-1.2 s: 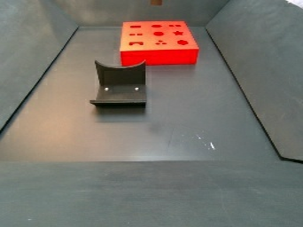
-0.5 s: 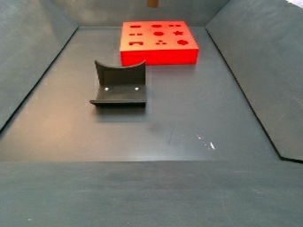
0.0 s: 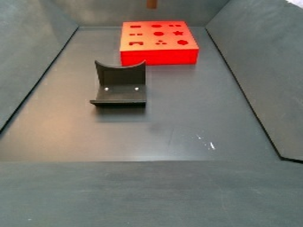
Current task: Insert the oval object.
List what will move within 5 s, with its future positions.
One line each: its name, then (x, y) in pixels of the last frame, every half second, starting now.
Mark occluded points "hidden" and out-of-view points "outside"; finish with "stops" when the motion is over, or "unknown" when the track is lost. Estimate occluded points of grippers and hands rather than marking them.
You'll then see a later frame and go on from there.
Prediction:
brown oval peg: (151, 4) (154, 7) (155, 8) (155, 8) (156, 9) (156, 10) (156, 12) (157, 13) (159, 13) stops

